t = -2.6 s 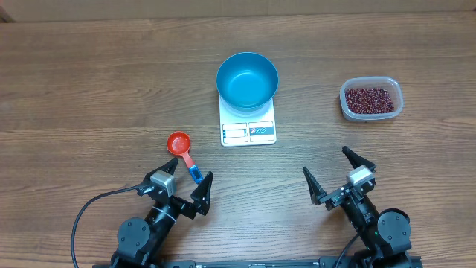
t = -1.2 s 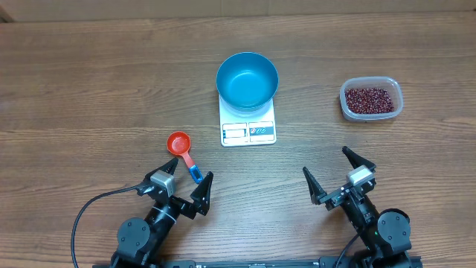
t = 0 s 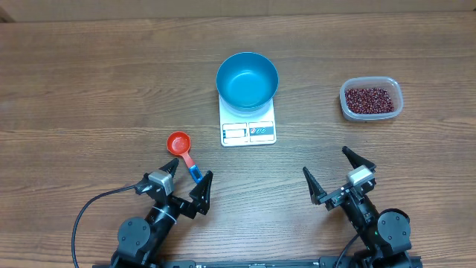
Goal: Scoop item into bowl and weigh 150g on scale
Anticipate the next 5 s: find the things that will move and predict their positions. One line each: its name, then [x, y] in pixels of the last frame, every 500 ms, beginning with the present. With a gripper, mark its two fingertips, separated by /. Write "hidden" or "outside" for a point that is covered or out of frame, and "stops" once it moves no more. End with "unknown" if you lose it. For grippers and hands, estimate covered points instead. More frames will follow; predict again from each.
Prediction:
red measuring scoop with blue handle tip: [184, 154] [184, 154] [184, 154] [184, 154] [184, 154] [184, 154] [183, 155] [182, 156] [181, 156] [182, 151] [190, 137]
robot's left gripper: [179, 161]/[210, 173] [174, 160]/[208, 168] [169, 157]/[206, 155] [177, 157]/[212, 154] [173, 164]/[204, 150] [178, 166]/[195, 155] [180, 162]/[188, 156] [181, 161]/[187, 157] [179, 161]/[186, 157] [181, 157]/[185, 154] [188, 141]/[192, 139]

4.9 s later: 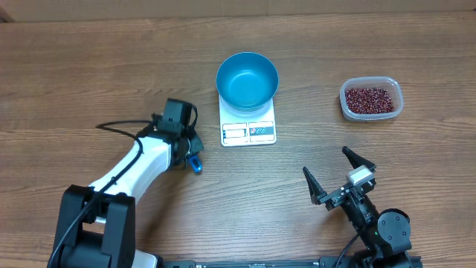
red measuring scoop with blue handle tip: [187, 144] [201, 107] [240, 106] [249, 114] [255, 119] [255, 118] [255, 118] [255, 118] hidden hidden hidden
robot's left gripper: [187, 148]/[191, 146] [207, 110]/[211, 109] [244, 113]/[248, 111] [259, 123]/[262, 119] [263, 123]/[265, 120] [263, 123]/[266, 119] [263, 123]/[265, 119] [263, 123]/[265, 119] [263, 123]/[265, 119] [263, 123]/[265, 119] [251, 132]/[277, 106]
robot's right gripper: [306, 168]/[342, 148] [306, 168]/[341, 148] [309, 165]/[327, 158] [313, 164]/[321, 158] [302, 165]/[314, 158] [281, 139]/[297, 133] [259, 136]/[269, 132] [264, 128]/[272, 126] [264, 126]/[272, 124] [265, 125]/[266, 124] [265, 129]/[265, 129]

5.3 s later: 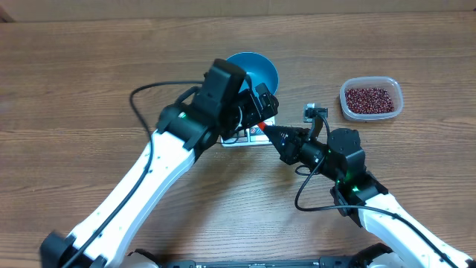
red measuring scoop with blue handle tip: [255, 119] [276, 120] [298, 121] [318, 122] [322, 123] stops
robot's left gripper: [243, 119]/[276, 101] [219, 112]/[259, 110] [206, 123]/[246, 123] [205, 138]/[244, 139] [234, 132]/[235, 132] [242, 130]/[242, 130] [253, 122]/[253, 122] [253, 128]/[253, 128] stops
robot's right gripper: [267, 128]/[267, 128] [283, 128]/[283, 128] [307, 129]/[307, 129] [325, 130]/[325, 130] stops

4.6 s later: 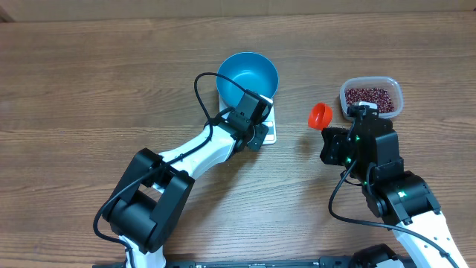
robot's left gripper: [254, 129]/[254, 129] [254, 129]/[254, 129] [266, 115]/[266, 115] [254, 115]/[254, 115] [253, 126]/[253, 126] [253, 130]/[253, 130] [254, 130]/[254, 130] [253, 130]/[254, 130] [253, 130]/[253, 130] [264, 110]/[264, 110] [260, 119]/[260, 119]

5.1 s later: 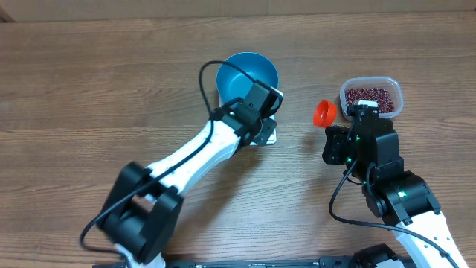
robot's left gripper: [259, 125]/[259, 125] [254, 133]/[255, 133] [253, 129]/[253, 129] [261, 132]/[261, 132] [248, 114]/[248, 114] [208, 102]/[243, 116] [209, 102]/[242, 121] [210, 101]/[242, 127] [210, 101]/[242, 127] [209, 97]/[242, 121] [200, 96]/[233, 120]

